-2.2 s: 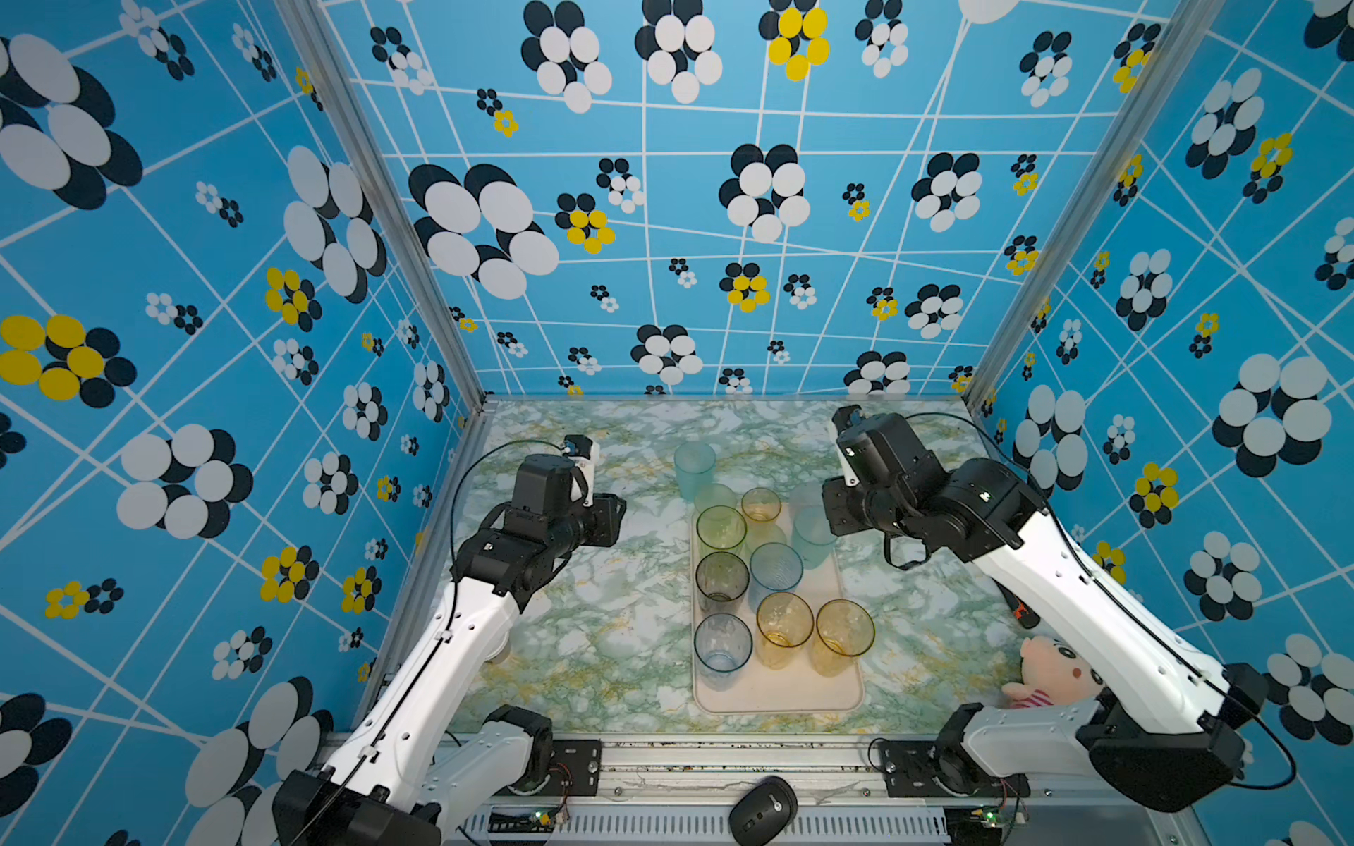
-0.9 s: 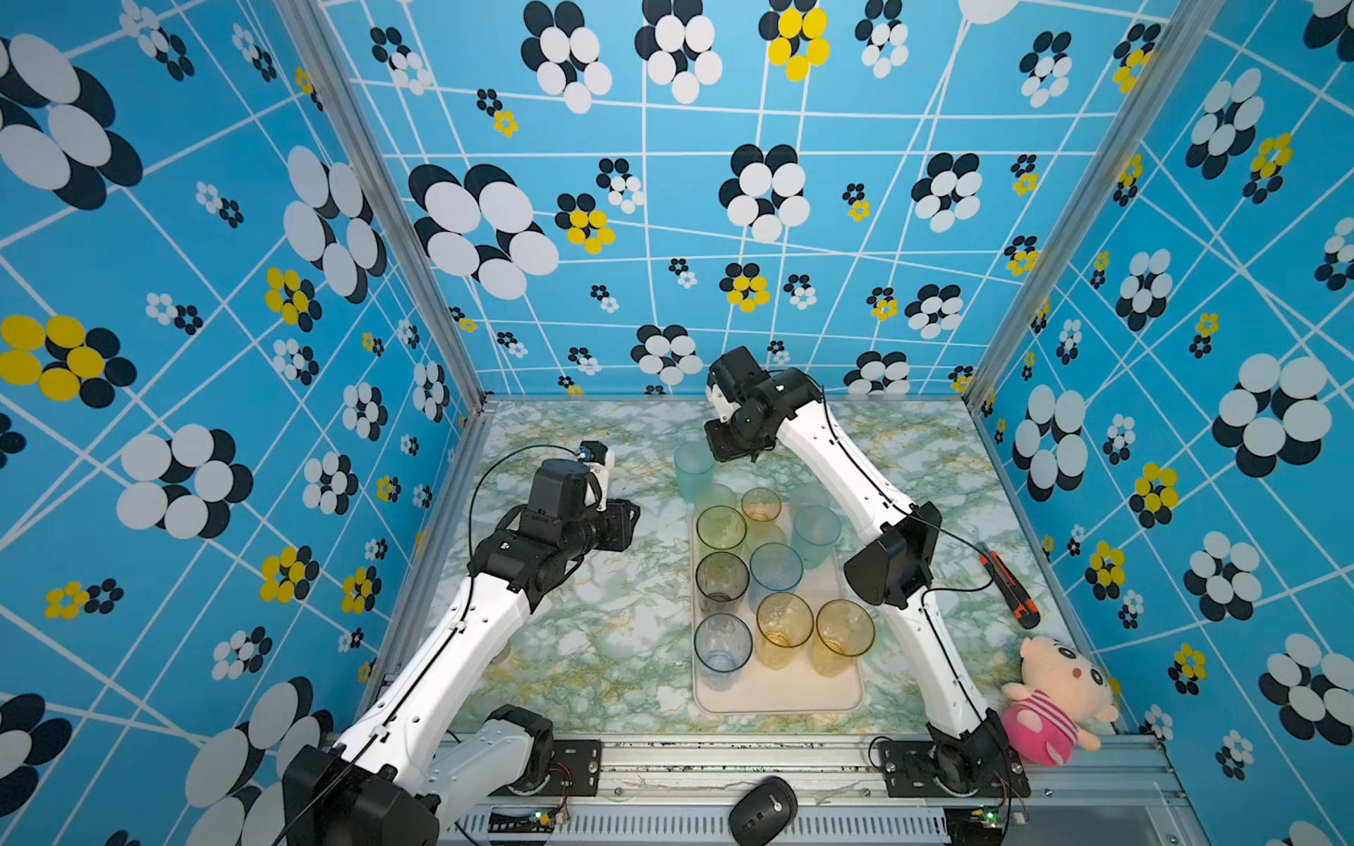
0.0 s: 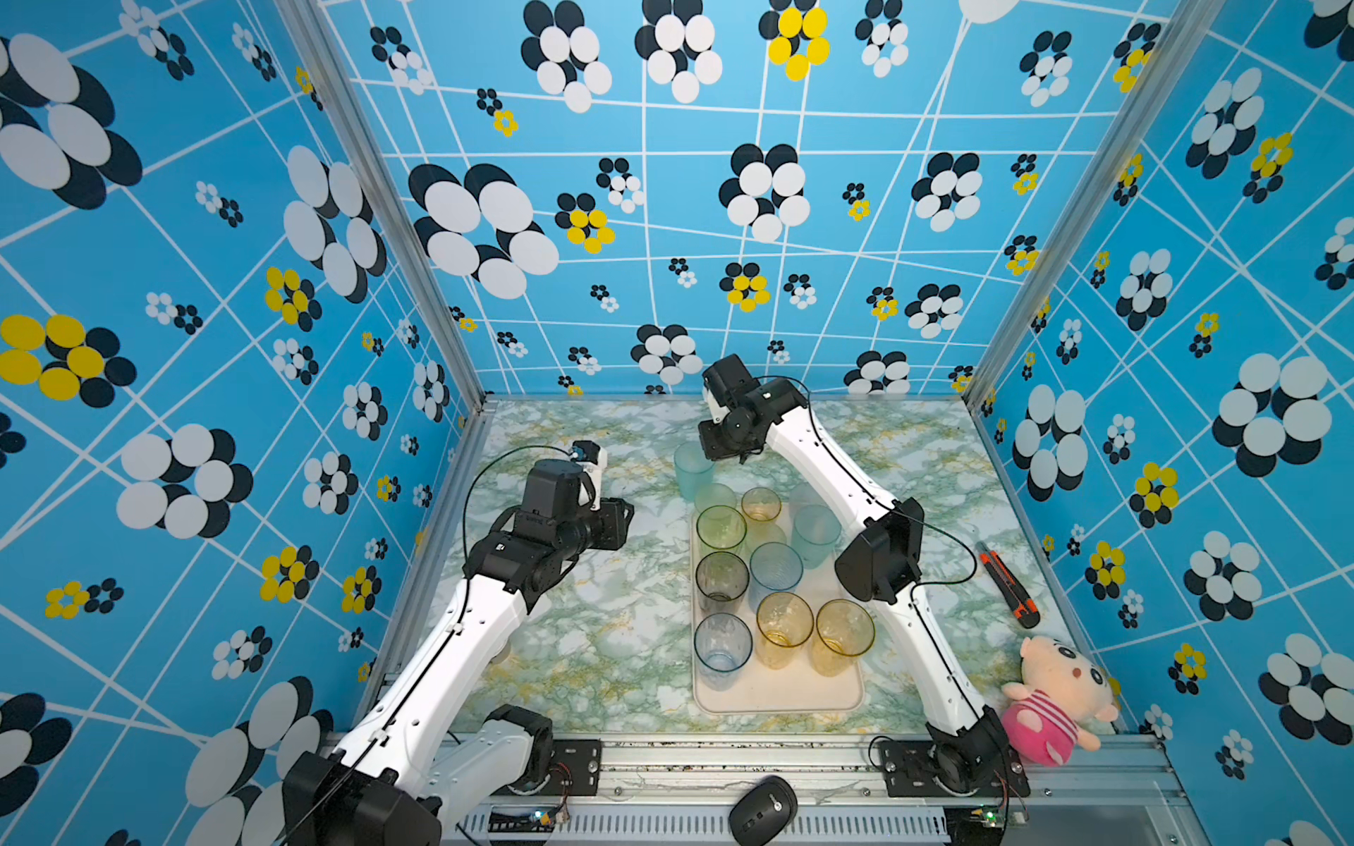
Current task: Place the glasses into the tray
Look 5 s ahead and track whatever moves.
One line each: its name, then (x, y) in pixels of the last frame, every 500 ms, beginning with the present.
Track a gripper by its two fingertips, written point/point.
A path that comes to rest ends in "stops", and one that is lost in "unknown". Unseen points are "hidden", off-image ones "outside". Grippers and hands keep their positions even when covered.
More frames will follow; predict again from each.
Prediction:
teal translucent glass: (694, 467) (694, 467) (694, 467) (694, 467) (693, 467) (690, 466) (689, 458) (704, 440) (771, 472) (836, 511) (840, 541)
robot's right gripper: (708, 450)/(721, 448) (707, 448)/(719, 446) (710, 450)/(720, 449) (710, 450)/(718, 449) (710, 452)/(714, 452) (711, 453)/(712, 453) (706, 447)/(707, 447) (728, 425)/(729, 425) (804, 450)/(806, 450) (868, 499)/(869, 499) (877, 540)/(879, 540)

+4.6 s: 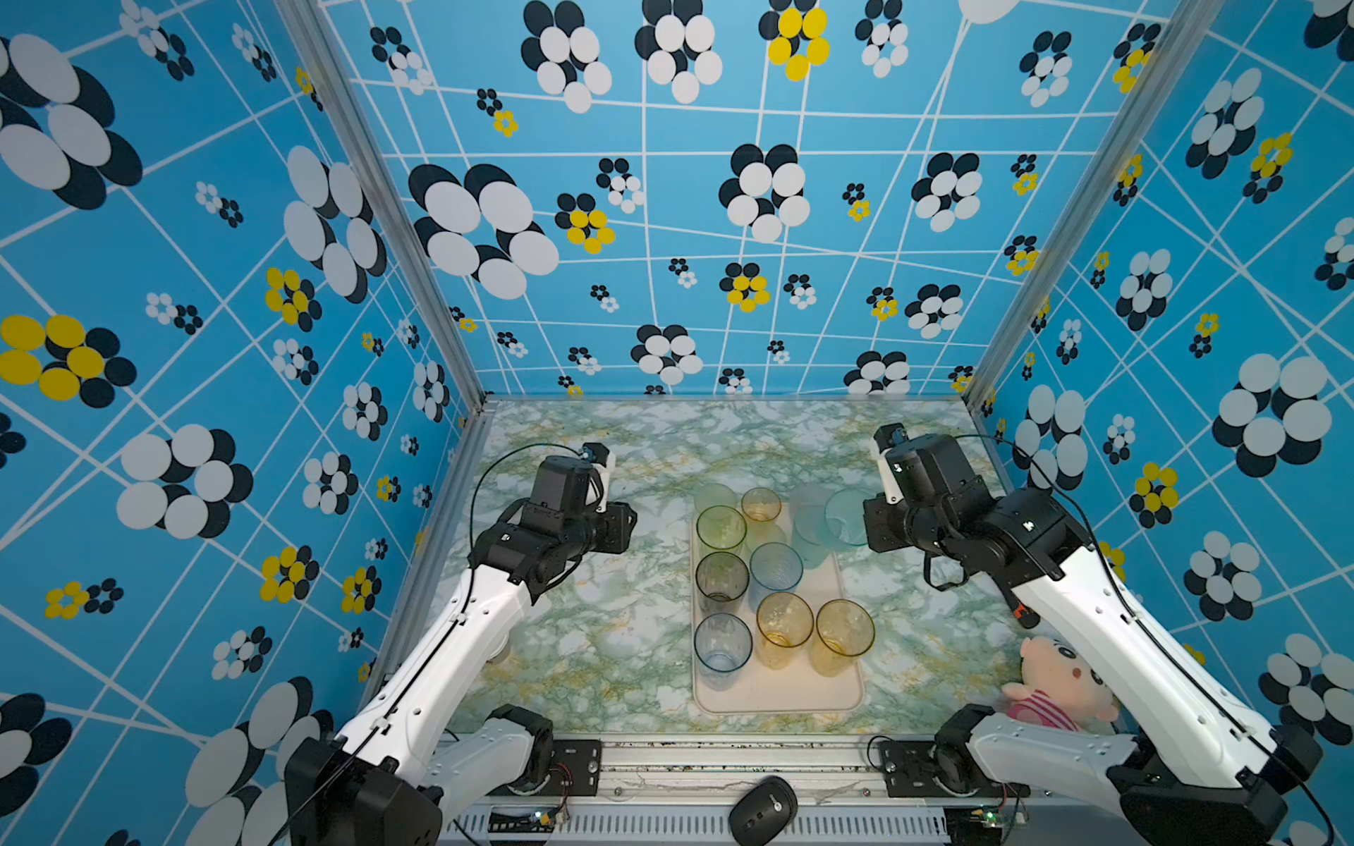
teal translucent glass: (842, 520) (840, 546) (835, 568) (826, 571) stops
robot's right gripper: (874, 510)/(875, 509) (876, 546)/(878, 546) (862, 560)/(863, 560) (851, 566)/(853, 566) (851, 568)/(853, 568) (848, 568)/(850, 568) (848, 566)/(849, 566) stops

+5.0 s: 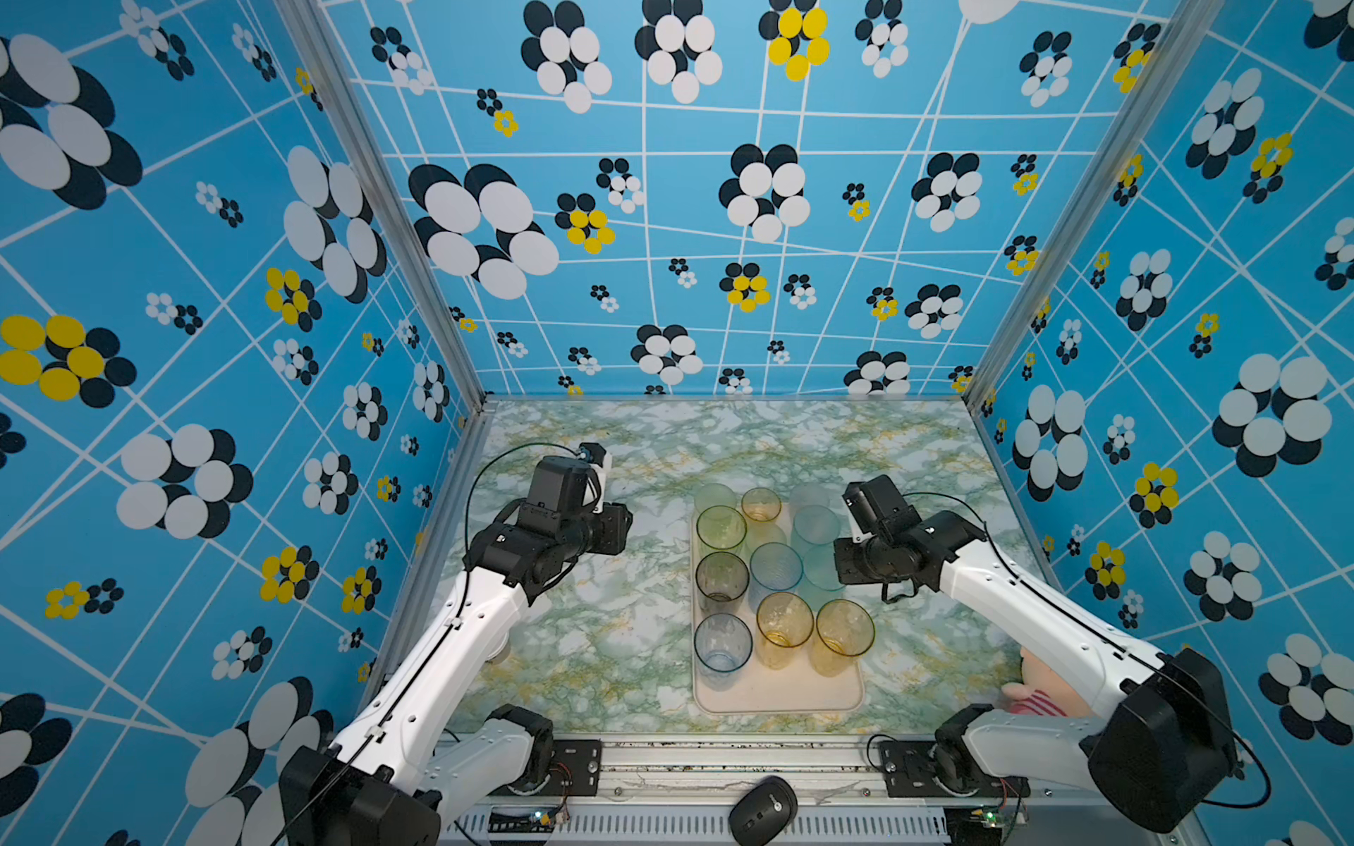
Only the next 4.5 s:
robot's left gripper: (605, 514)/(631, 517) (579, 501)/(615, 503) (530, 489)/(588, 484) (519, 524)/(572, 518) (544, 508)/(595, 511) stops
robot's right gripper: (837, 565)/(856, 564) (876, 525)/(911, 525) (923, 509)/(977, 517) (926, 515)/(980, 528) (932, 519)/(980, 537) (906, 512)/(953, 525) (892, 507)/(945, 517) stops

